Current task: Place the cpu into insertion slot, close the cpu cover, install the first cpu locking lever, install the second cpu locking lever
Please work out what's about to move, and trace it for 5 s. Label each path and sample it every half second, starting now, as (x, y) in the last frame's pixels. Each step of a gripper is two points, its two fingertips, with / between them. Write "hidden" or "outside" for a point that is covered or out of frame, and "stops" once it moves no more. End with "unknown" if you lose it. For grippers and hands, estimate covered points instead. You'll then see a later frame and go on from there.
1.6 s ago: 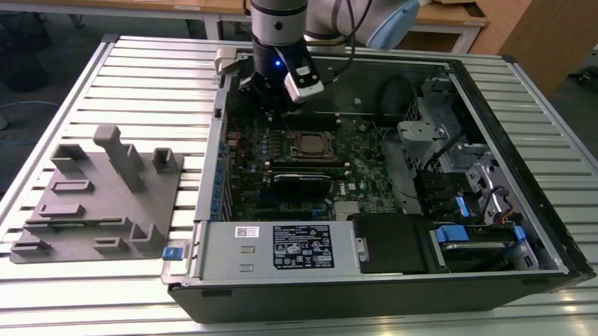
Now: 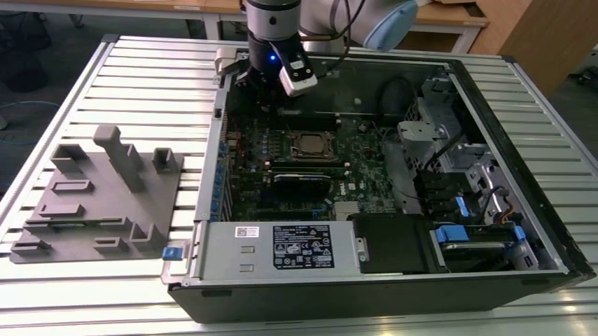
gripper: (276, 126)/(275, 126) (276, 125)/(275, 125) (276, 125)/(275, 125) (276, 123)/(275, 123) (276, 122)/(275, 122) (276, 121)/(275, 121) (276, 119)/(275, 119) (276, 117)/(276, 117) (279, 117)/(279, 117) (282, 117)/(282, 117) (284, 117)/(284, 117)

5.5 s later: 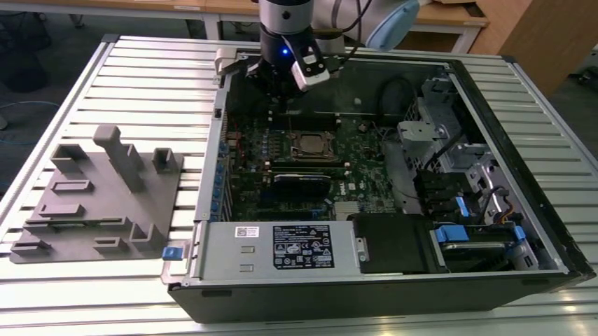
metal CPU locking lever: (290, 122) (290, 122) (290, 122) (291, 121) (291, 121) (292, 121) (292, 121) (295, 122) (299, 122) (303, 123) (306, 123)

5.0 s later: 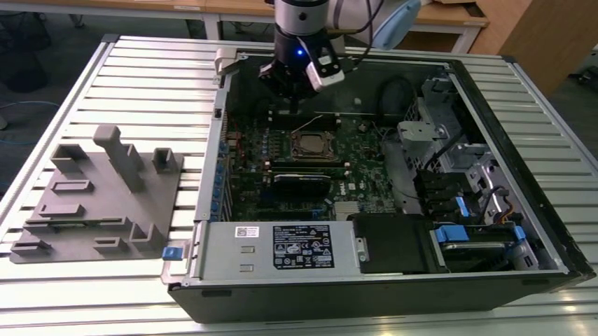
gripper: (295, 117)/(295, 117) (297, 117)/(297, 117) (298, 117)/(298, 117) (298, 117)/(298, 117) (301, 117)/(300, 117) (304, 117)/(304, 117) (306, 117)/(305, 117) (308, 118)/(308, 118) stops

